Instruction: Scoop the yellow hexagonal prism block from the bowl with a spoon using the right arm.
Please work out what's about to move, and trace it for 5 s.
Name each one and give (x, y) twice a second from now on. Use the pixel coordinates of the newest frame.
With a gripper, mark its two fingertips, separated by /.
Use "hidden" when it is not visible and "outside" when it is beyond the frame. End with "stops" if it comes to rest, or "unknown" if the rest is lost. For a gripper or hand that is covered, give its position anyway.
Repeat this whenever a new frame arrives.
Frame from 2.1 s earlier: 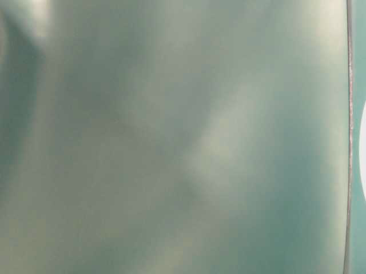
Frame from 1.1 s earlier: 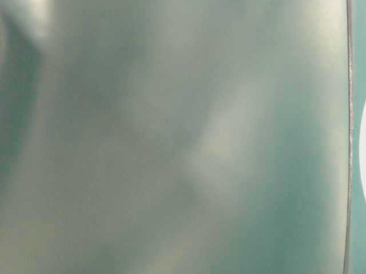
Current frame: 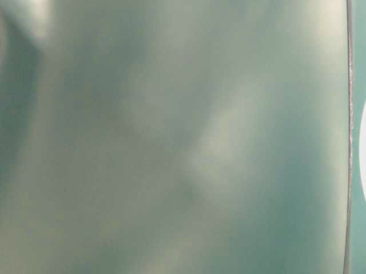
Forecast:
red plastic spoon: hidden hidden hidden (356, 49) (318, 71) (330, 72) (338, 74) (341, 75) (346, 71) (349, 74) (349, 87)
black robot gripper: outside outside outside (339, 6)/(337, 10) (299, 43)/(296, 47) (315, 56)/(312, 60) (328, 68)/(325, 71) (340, 75)/(338, 78) (356, 79)/(356, 81) (365, 88)/(365, 90) (365, 105)/(365, 107)

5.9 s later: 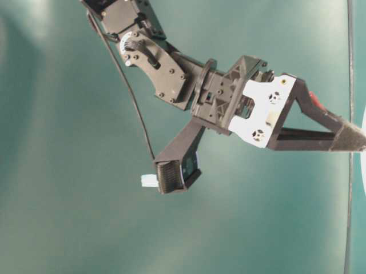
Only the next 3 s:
red plastic spoon: (345, 124) (344, 134) (343, 137) (342, 140) (340, 154) (264, 156) (244, 146)
yellow hexagonal prism block: hidden hidden hidden hidden (360, 214) (267, 192) (243, 177)
black robot gripper: (365, 146)/(364, 146) (360, 149)/(357, 149) (352, 146)/(350, 147) (345, 144)/(343, 145) (333, 144)/(331, 145) (255, 136)/(257, 135) (234, 125)/(237, 123)

